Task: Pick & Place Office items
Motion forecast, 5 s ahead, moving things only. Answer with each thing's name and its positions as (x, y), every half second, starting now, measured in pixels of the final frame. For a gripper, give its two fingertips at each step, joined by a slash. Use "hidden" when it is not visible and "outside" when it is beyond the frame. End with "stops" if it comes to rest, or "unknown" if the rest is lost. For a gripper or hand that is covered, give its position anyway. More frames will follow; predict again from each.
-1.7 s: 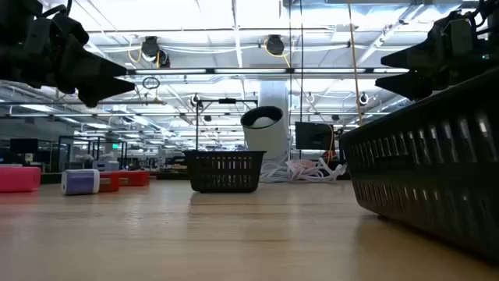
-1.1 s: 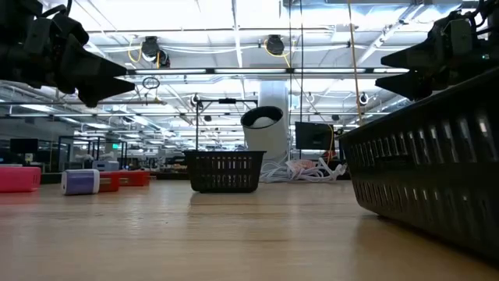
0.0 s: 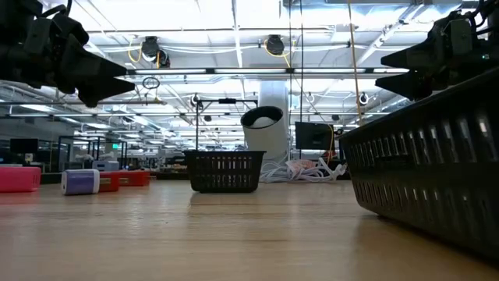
robot's right gripper: (385, 65)/(377, 85) (385, 65)/(377, 85) (385, 65)/(377, 85) (385, 65)/(377, 85) (382, 84)/(378, 70) (389, 65)/(377, 80) (390, 42)/(377, 82) (389, 39)/(377, 80) (406, 10)/(377, 56) (417, 17)/(377, 63) outside/(482, 146)

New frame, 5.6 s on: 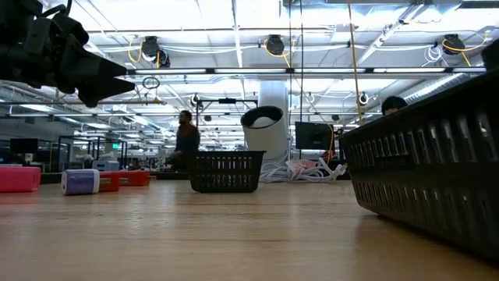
robot's right gripper: outside outside outside outside outside outside outside outside (445, 76)/(429, 84) (455, 138)/(432, 146) (454, 88)/(427, 101)

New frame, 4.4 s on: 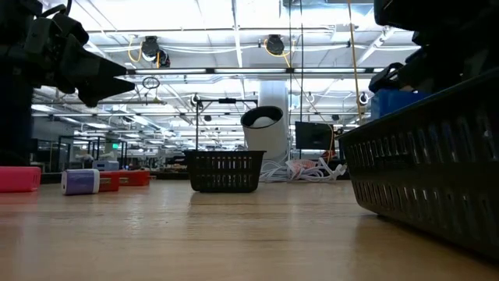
robot's right gripper: (446, 140)/(427, 146) (454, 113)/(428, 124) outside outside outside outside outside/(475, 190) outside/(484, 222) outside/(490, 223) outside outside

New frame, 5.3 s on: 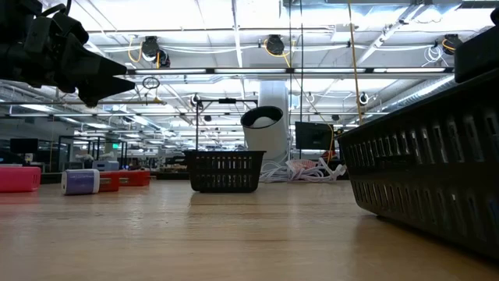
robot's right gripper: outside outside outside/(486, 139) outside/(454, 6) outside outside/(432, 53) (462, 145)/(402, 151) (452, 147)/(395, 151) (455, 147)/(395, 151) (474, 123)/(392, 133) outside

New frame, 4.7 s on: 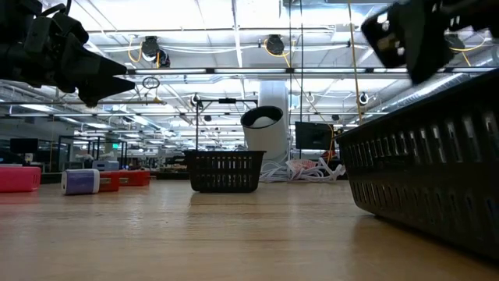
robot's right gripper: outside/(407, 75) outside outside outside outside outside outside outside outside outside outside

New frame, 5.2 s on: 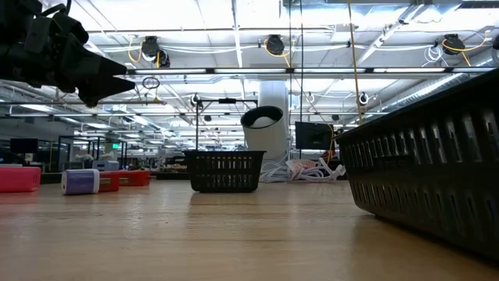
dark blue labelled box: hidden hidden (448, 43) (395, 22) hidden hidden hidden hidden hidden hidden hidden
robot's right gripper: outside outside (454, 45)/(426, 63) (386, 17)/(370, 36) outside outside outside outside outside outside outside

